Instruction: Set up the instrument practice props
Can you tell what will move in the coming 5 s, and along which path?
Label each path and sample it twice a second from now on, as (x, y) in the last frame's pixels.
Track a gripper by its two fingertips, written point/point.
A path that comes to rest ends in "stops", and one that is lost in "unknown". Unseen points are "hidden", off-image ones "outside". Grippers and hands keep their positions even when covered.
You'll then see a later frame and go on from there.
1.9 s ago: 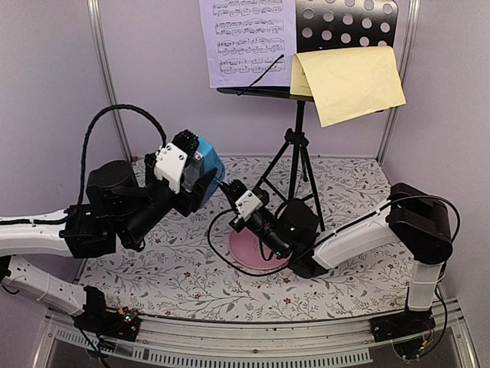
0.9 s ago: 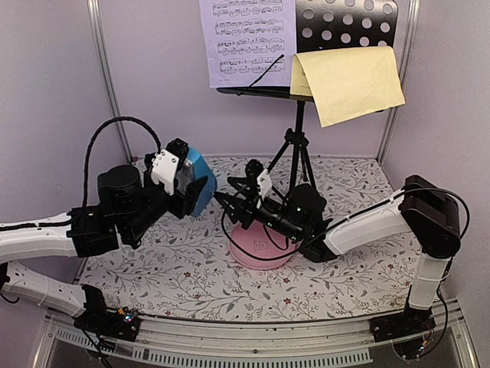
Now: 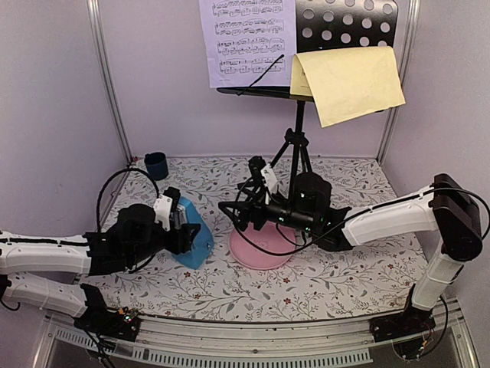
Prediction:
blue metronome: (192, 235) (199, 239) (205, 243) (215, 243) (228, 243) stops
clear plastic metronome cover: (180, 228) (188, 232) (194, 236) (204, 237) (218, 236) stops
pink plate: (262, 244) (262, 244) (262, 243) (268, 241) (279, 239) stops
robot's left gripper: (179, 218)/(198, 225) (187, 221)/(206, 230) (195, 226)/(212, 237) (206, 225)/(222, 237) (224, 224)/(238, 238) (217, 214)/(236, 233) (216, 213)/(230, 231) (218, 212)/(230, 228) stops
robot's right gripper: (220, 204)/(239, 187) (218, 201)/(236, 184) (218, 200)/(237, 184) (218, 200)/(237, 184) (220, 197)/(239, 181) (225, 190)/(244, 175) (233, 198)/(249, 191) (228, 196)/(241, 198) (227, 204)/(242, 212) (222, 208)/(237, 217) (222, 209)/(237, 219)

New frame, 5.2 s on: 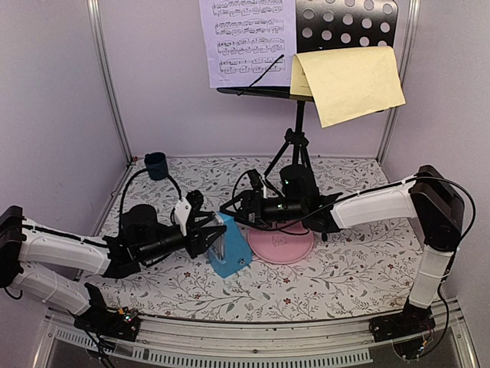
blue metronome: (229, 245) (228, 247) (228, 246) (228, 246) (227, 246) (227, 246) (228, 246) (228, 245) (228, 245) (228, 245) (218, 238)
clear plastic metronome cover: (217, 238) (216, 240) (217, 239) (216, 239) (215, 238) (194, 218) (178, 218) (170, 230) (166, 236) stops
robot's left gripper: (215, 216)/(225, 227) (215, 216)/(224, 227) (216, 216)/(225, 227) (214, 217)/(223, 229) (211, 219)/(219, 231) (189, 198)/(199, 207) (169, 200)/(181, 201) (166, 218)/(177, 219) (161, 219)/(182, 220) (178, 217)/(191, 218) (186, 221)/(197, 223)
robot's right gripper: (223, 209)/(237, 218) (225, 210)/(239, 216) (222, 215)/(237, 222) (225, 216)/(238, 223) (225, 215)/(238, 219) (225, 215)/(237, 217) (219, 209)/(231, 209) (216, 209)/(229, 206) (243, 205)/(256, 200) (246, 248)/(254, 245) (236, 241)/(242, 238)

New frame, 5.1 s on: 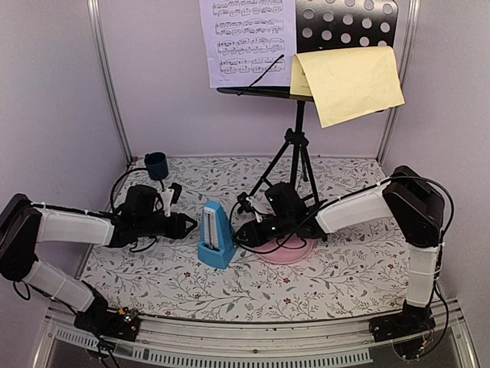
robot's left gripper: (187, 222)/(197, 224) (192, 226)/(201, 228) (197, 239)/(204, 240) (199, 241)/(207, 242) (199, 240)/(207, 241) (199, 240)/(207, 241) (197, 237)/(209, 239) (195, 236)/(210, 238) (189, 228)/(207, 230) (184, 227)/(203, 230) (166, 213)/(188, 213)
robot's right gripper: (234, 239)/(240, 236) (229, 220)/(237, 217) (236, 223)/(251, 218) (218, 223)/(237, 216) (217, 219)/(232, 214) (223, 226)/(237, 221) (219, 230)/(238, 222) (217, 222)/(238, 214) (226, 218)/(249, 211) (255, 221)/(277, 217) (281, 203)/(304, 201)

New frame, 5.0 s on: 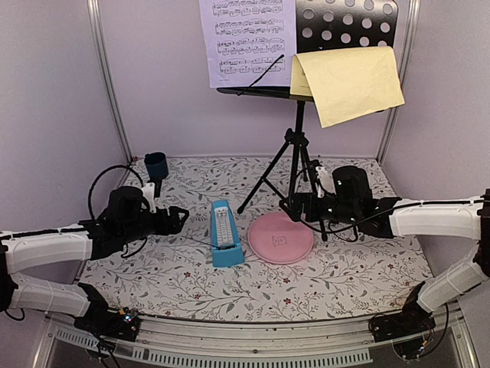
yellow sheet music: (348, 82) (347, 82) (344, 79) (341, 70) (338, 50) (338, 46) stops
robot's left gripper: (166, 213)/(188, 213) (144, 169)/(167, 168) (151, 158)/(173, 161) (155, 155)/(177, 159) (156, 155)/(177, 159) (152, 154)/(174, 158) (152, 154)/(174, 158) (151, 154)/(174, 158) (152, 156)/(177, 160) (155, 148)/(180, 150) (149, 159)/(173, 154)
robot's right gripper: (281, 203)/(304, 201) (322, 172)/(338, 172) (333, 114)/(344, 112) (350, 52)/(367, 50) (333, 16)/(361, 15) (331, 5)/(363, 4) (332, 3)/(366, 2) (322, 9)/(353, 1) (319, 23)/(352, 12) (339, 69)/(364, 56) (316, 176)/(336, 167)

